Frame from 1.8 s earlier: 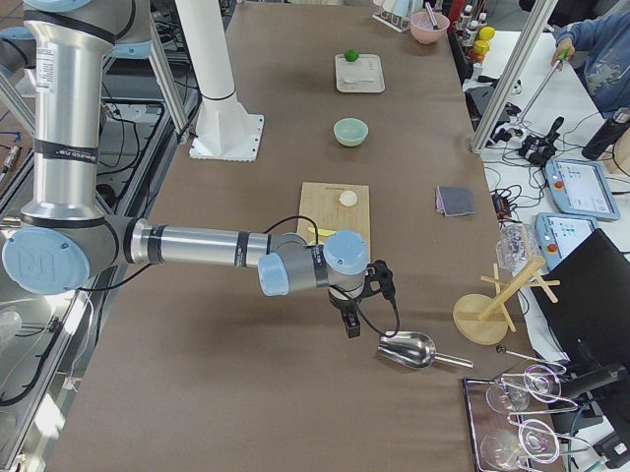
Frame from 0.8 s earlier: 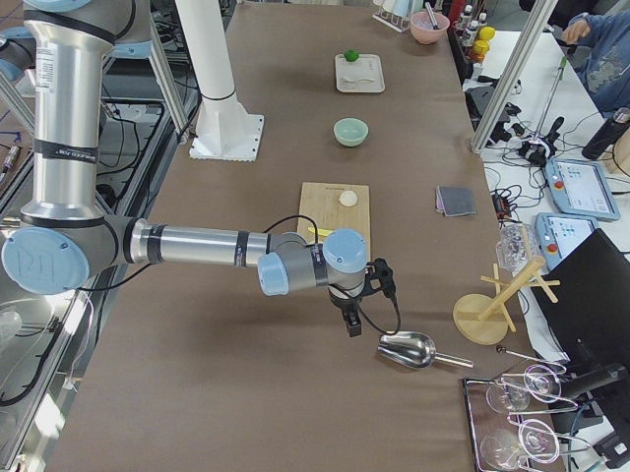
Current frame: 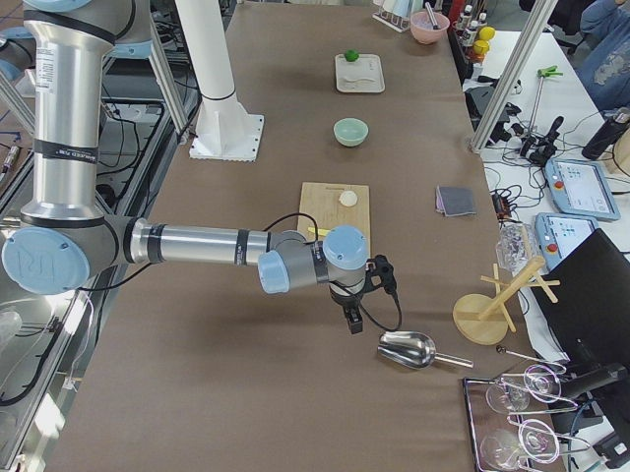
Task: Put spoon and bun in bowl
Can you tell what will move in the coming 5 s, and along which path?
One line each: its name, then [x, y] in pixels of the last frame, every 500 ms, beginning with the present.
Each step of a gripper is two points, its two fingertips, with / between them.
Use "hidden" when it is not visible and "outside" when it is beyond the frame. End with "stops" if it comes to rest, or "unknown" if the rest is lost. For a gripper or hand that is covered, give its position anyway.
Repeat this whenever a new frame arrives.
white spoon: [358, 80] [358, 80] [358, 80] [358, 80] [358, 80] [358, 80] [358, 80] [359, 81] [363, 87] [364, 99] [364, 115]
robot's left gripper: outside outside outside [370, 27]/[370, 35] [367, 57]/[368, 65] [364, 71]/[364, 79] [362, 74]/[362, 81] [362, 78]/[362, 80] [370, 82]/[370, 83] [367, 103]/[367, 104] [363, 121]/[364, 122]
robot's right gripper: [343, 294]/[353, 325] [342, 296]/[352, 328] [344, 290]/[356, 321] [352, 245]/[360, 273] [353, 203]/[357, 228] [349, 190]/[351, 214] [350, 186]/[352, 209] [350, 184]/[352, 207] [356, 178]/[358, 200] stops

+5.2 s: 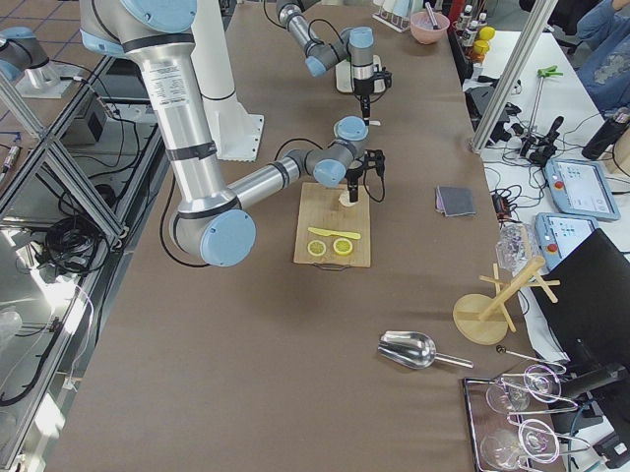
white round bun: [348, 198] [348, 198] [346, 181] [345, 154] [343, 126] [344, 124] [347, 130] stops
robot's left gripper: [365, 123]/[365, 125] [368, 124]/[368, 126] [368, 118]/[369, 127] [377, 96]/[379, 104] [380, 52]/[379, 57] [380, 37]/[378, 42] [379, 35]/[378, 40] [384, 18]/[382, 24] outside outside outside
robot's right gripper: [351, 180]/[353, 200] [350, 185]/[352, 204] [351, 194]/[351, 201] [358, 161]/[358, 166] [349, 122]/[348, 125] [349, 116]/[348, 119] [355, 118]/[353, 133] [363, 167]/[363, 189] [376, 231]/[383, 259] [367, 279]/[377, 312] [354, 290]/[364, 323]

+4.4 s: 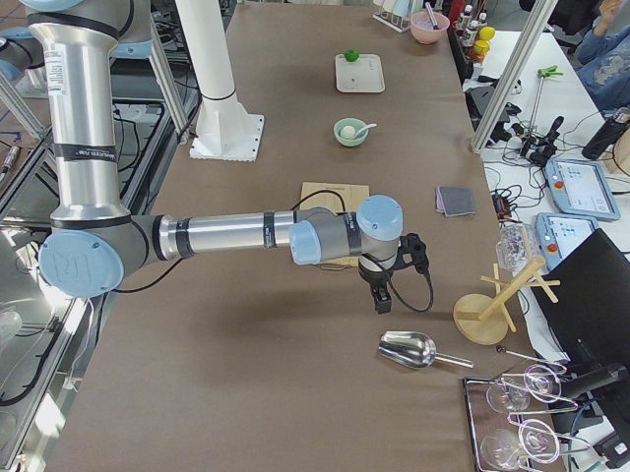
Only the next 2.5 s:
robot's right gripper: [370, 273]/[380, 304] [358, 291]/[368, 324] [345, 288]/[353, 322] [342, 296]/[351, 330] [339, 298]/[347, 332] [337, 301]/[345, 335]

